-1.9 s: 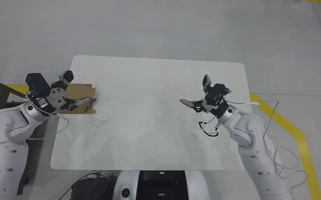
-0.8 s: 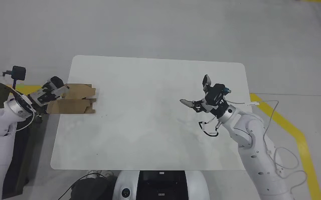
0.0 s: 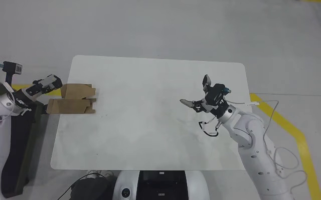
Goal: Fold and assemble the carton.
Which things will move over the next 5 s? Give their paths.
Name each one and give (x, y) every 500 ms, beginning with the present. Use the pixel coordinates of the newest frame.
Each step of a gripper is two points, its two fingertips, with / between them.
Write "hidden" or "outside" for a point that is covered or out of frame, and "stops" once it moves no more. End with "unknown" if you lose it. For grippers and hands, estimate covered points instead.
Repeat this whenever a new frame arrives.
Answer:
brown cardboard carton: (74, 99) (74, 99) (74, 99) (74, 99) (74, 99) (74, 99) (74, 94) (69, 80) (86, 75) (115, 82) (135, 91)
robot's left gripper: (59, 80)/(55, 77) (43, 91)/(34, 82) (34, 100)/(23, 89) (43, 107)/(36, 93) (52, 111)/(48, 96) (54, 102)/(53, 99) (49, 91)/(49, 91) (35, 74)/(35, 74) (58, 60)/(58, 60) (98, 63)/(98, 63) (123, 71)/(123, 71)

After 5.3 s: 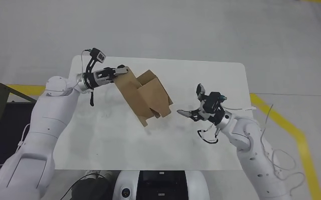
robot's left gripper: (128, 70)/(128, 70) (128, 69)/(128, 69) (129, 70)/(129, 70) (132, 72)/(132, 71) (135, 70)/(135, 70) (135, 69)/(135, 69) (128, 68)/(128, 68) (129, 69)/(128, 69) (131, 69)/(131, 69) (130, 70)/(130, 70) (116, 75)/(105, 64)
robot's right gripper: (176, 113)/(193, 86) (170, 115)/(182, 88) (166, 124)/(176, 92) (159, 127)/(168, 93) (154, 132)/(160, 95) (147, 136)/(151, 98) (156, 125)/(165, 90) (156, 120)/(169, 87) (151, 107)/(158, 91) (156, 96)/(156, 96) (162, 97)/(162, 97)

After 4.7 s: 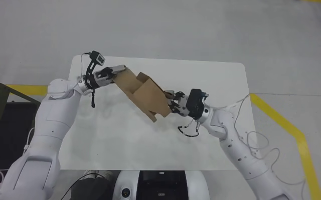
brown cardboard carton: (143, 94) (152, 103) (151, 110) (150, 110) (147, 111) (144, 114) (141, 116) (139, 116) stops
robot's left gripper: (129, 73)/(124, 66) (110, 79)/(98, 68) (121, 102)/(115, 100) (121, 99)/(115, 100) (126, 102)/(122, 107) (132, 105)/(129, 112) (136, 111)/(130, 117) (137, 113)/(128, 117) (139, 112)/(131, 116) (140, 115)/(138, 116) (138, 113)/(137, 114)
robot's right gripper: (159, 95)/(159, 94) (165, 101)/(165, 101) (162, 106)/(162, 105) (163, 105)/(163, 105) (160, 105)/(160, 105) (154, 107)/(154, 107) (151, 110)/(151, 110) (149, 110)/(149, 109) stops

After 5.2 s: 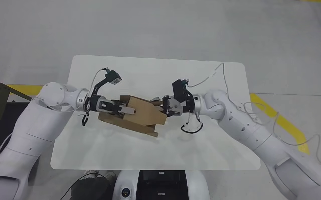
brown cardboard carton: (136, 115) (137, 113) (131, 100) (130, 98) (132, 99) (134, 100) (133, 98) (129, 91) (129, 89) (133, 90) (133, 89)
robot's left gripper: (137, 112)/(136, 112) (136, 112)/(136, 112) (127, 98)/(127, 98) (127, 99)/(127, 99) (130, 97)/(130, 97) (132, 99)/(132, 99) (130, 96)/(130, 96) (126, 90)/(125, 90) (126, 88)/(126, 87) (130, 87)/(130, 87) (132, 86)/(132, 86)
robot's right gripper: (148, 108)/(148, 107) (148, 109)/(148, 107) (163, 110)/(163, 83) (164, 104)/(165, 86) (159, 108)/(160, 89) (153, 111)/(154, 92) (154, 109)/(154, 89) (159, 115)/(158, 88) (155, 136)/(152, 98) (155, 138)/(150, 99) (160, 137)/(155, 97)

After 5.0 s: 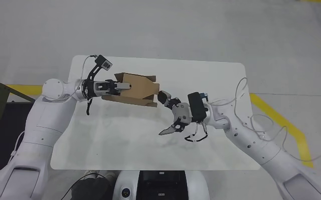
brown cardboard carton: (133, 89) (135, 89) (134, 90) (136, 91) (139, 93) (137, 91) (135, 89) (132, 86) (130, 85) (128, 83) (132, 87)
robot's left gripper: (132, 86)/(132, 86) (134, 87)/(134, 87) (132, 87)/(132, 87) (134, 87)/(134, 87) (140, 90)/(140, 90) (144, 93)/(144, 93) (135, 88)/(135, 88) (133, 82)/(133, 82) (133, 79)/(133, 79) (128, 79)/(128, 79) (128, 85)/(128, 85)
robot's right gripper: (160, 137)/(155, 97) (162, 136)/(155, 95) (167, 125)/(163, 88) (160, 129)/(155, 93) (157, 129)/(151, 91) (152, 131)/(146, 94) (158, 127)/(153, 90) (155, 137)/(148, 100) (150, 148)/(140, 109) (153, 145)/(143, 105) (170, 114)/(166, 92)

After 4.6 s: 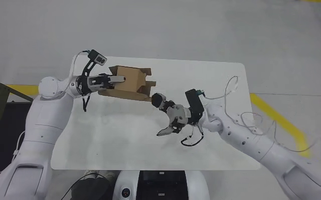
brown cardboard carton: (127, 83) (133, 89) (137, 93) (139, 92) (139, 90) (140, 90) (140, 93) (140, 93) (139, 91) (140, 87) (140, 86)
robot's left gripper: (126, 79)/(126, 79) (130, 86)/(129, 86) (136, 90)/(136, 89) (139, 90)/(138, 90) (136, 85)/(136, 85) (139, 87)/(139, 86) (138, 90)/(138, 90) (138, 91)/(138, 91) (138, 86)/(137, 86) (138, 83)/(138, 83) (133, 75)/(133, 75)
robot's right gripper: (159, 137)/(150, 99) (170, 110)/(166, 92) (169, 103)/(165, 90) (166, 101)/(164, 91) (169, 100)/(165, 91) (160, 104)/(156, 94) (157, 104)/(153, 94) (155, 105)/(151, 95) (158, 105)/(154, 93) (157, 106)/(153, 94) (155, 110)/(155, 97)

